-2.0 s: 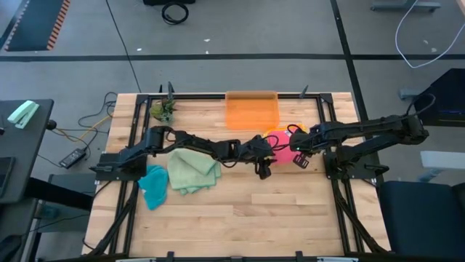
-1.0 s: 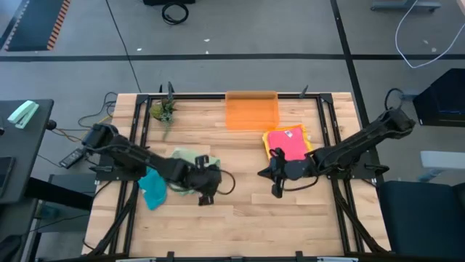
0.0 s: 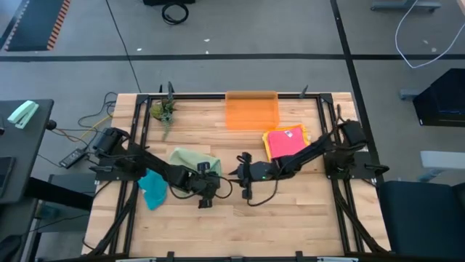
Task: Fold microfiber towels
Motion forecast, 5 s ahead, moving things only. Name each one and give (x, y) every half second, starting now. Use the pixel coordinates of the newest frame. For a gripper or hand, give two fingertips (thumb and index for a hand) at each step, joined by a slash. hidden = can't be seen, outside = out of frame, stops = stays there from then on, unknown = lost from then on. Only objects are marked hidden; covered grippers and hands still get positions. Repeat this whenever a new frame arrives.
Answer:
light green microfiber towel: (194, 170) (194, 170) (195, 170) (199, 171) (214, 172) (222, 156) (219, 152) (226, 179) (230, 190) stops
robot's left gripper: (215, 181)/(215, 186) (215, 183)/(215, 183) (215, 183)/(215, 183) (214, 180)/(214, 180) (200, 158)/(201, 159) (184, 123)/(184, 124) (190, 131)/(190, 131) (201, 193)/(201, 193) (208, 202)/(208, 203) stops
robot's right gripper: (226, 180)/(226, 174) (220, 183)/(218, 178) (220, 182)/(219, 176) (227, 175)/(227, 175) (253, 162)/(253, 162) (269, 141)/(269, 141) (263, 152)/(263, 152) (275, 218)/(274, 216) (274, 246)/(274, 234) (271, 244)/(269, 232) (268, 235)/(267, 228)

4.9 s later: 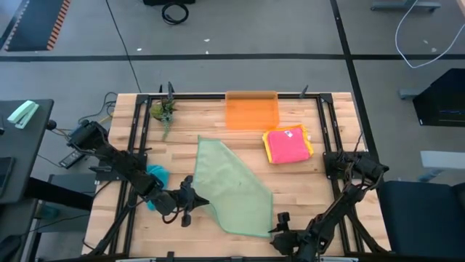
light green microfiber towel: (230, 191) (232, 191) (230, 174) (228, 152) (226, 141) (226, 170) (225, 198) (218, 188) (211, 126) (228, 183) (223, 193)
robot's left gripper: (210, 202)/(210, 203) (210, 206)/(210, 206) (201, 186)/(201, 187) (202, 128)/(202, 128) (194, 149)/(194, 149) (189, 220)/(189, 220) (186, 227)/(186, 227) (176, 182)/(176, 182) (164, 127)/(164, 127) (190, 203)/(190, 203) (190, 238)/(190, 238)
robot's right gripper: (269, 240)/(268, 230) (268, 227)/(268, 227) (283, 164)/(283, 163) (269, 113)/(269, 113) (267, 153)/(267, 153) (268, 220)/(268, 220) (264, 225)/(264, 225) (256, 155)/(256, 154) (252, 110)/(252, 110) (260, 213)/(260, 213) (265, 228)/(265, 228)

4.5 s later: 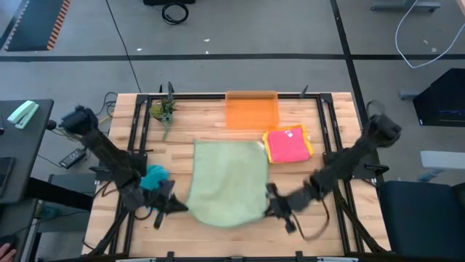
light green microfiber towel: (228, 183) (223, 193) (220, 200) (220, 197) (221, 194) (221, 193) (221, 193) (221, 193) (222, 193) (226, 192) (227, 192)
robot's left gripper: (190, 203)/(190, 203) (190, 238)/(190, 238) (184, 216)/(184, 216) (188, 183)/(188, 183) (188, 175)/(188, 175) (188, 169)/(188, 170) (187, 166)/(190, 170) (196, 178)/(198, 184) (198, 185)/(198, 186) (209, 220)/(209, 221) (212, 194)/(212, 194)
robot's right gripper: (260, 213)/(260, 213) (265, 228)/(265, 228) (250, 204)/(250, 204) (258, 185)/(258, 185) (258, 179)/(258, 179) (259, 177)/(259, 177) (257, 176)/(259, 173) (251, 182)/(254, 174) (251, 205)/(251, 205) (247, 157)/(247, 157) (240, 204)/(240, 204)

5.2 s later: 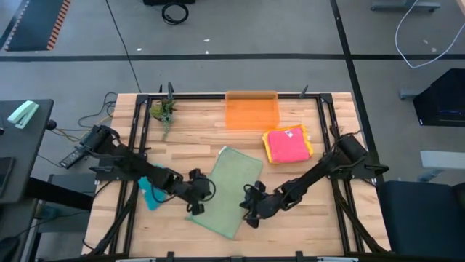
light green microfiber towel: (227, 192) (225, 203) (225, 204) (225, 204) (225, 204) (225, 204) (225, 204) (225, 203) (224, 202) stops
hand on the left: outside outside (3, 255)/(12, 251) (1, 244)/(12, 242) (1, 245)/(12, 243) (1, 248)/(12, 244) outside outside outside outside outside
robot's left gripper: (212, 194)/(212, 194) (218, 217)/(218, 218) (210, 202)/(210, 202) (210, 204)/(210, 207) (206, 204)/(208, 215) (205, 204)/(208, 214) (205, 204)/(207, 214) (204, 204)/(206, 212) (205, 205)/(205, 207) stops
robot's right gripper: (239, 206)/(239, 206) (242, 189)/(242, 189) (239, 193)/(239, 193) (242, 194)/(241, 193) (241, 195)/(238, 188) (242, 196)/(239, 190) (245, 194)/(242, 188) (246, 194)/(244, 188) (246, 193)/(245, 191) (246, 188)/(245, 186) (245, 199)/(243, 192)

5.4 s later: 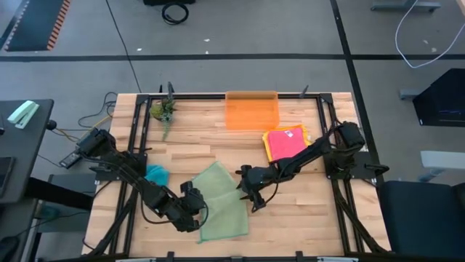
robot's right gripper: (240, 200)/(236, 189) (240, 192)/(240, 192) (247, 195)/(245, 190) (254, 201)/(249, 193) (265, 213)/(265, 213) (254, 200)/(252, 197) (245, 199)/(241, 186) (244, 196)/(241, 185) (243, 193)/(243, 192) (244, 197)/(243, 192) (247, 201)/(243, 189)

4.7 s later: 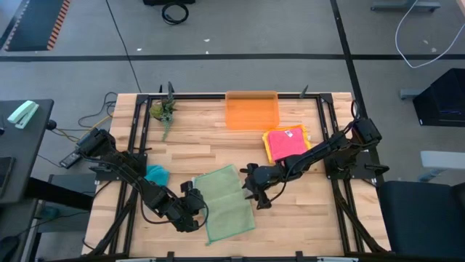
light green microfiber towel: (224, 204) (224, 204) (224, 204) (225, 195) (223, 169) (224, 168) (236, 198) stops
robot's left gripper: (205, 205)/(205, 206) (205, 205)/(205, 206) (205, 205)/(205, 206) (204, 209)/(204, 210) (203, 169)/(203, 170) (209, 184)/(209, 184) (224, 222)/(224, 224) (223, 219)/(223, 226) (203, 200)/(209, 206) (208, 199)/(216, 202) (214, 199)/(223, 202)
robot's right gripper: (245, 199)/(242, 189) (246, 200)/(244, 190) (244, 193)/(244, 193) (242, 182)/(242, 182) (236, 138)/(236, 138) (250, 178)/(250, 178) (261, 211)/(261, 210) (272, 220)/(270, 211) (258, 202)/(263, 194) (254, 195)/(259, 188) (252, 193)/(258, 187)

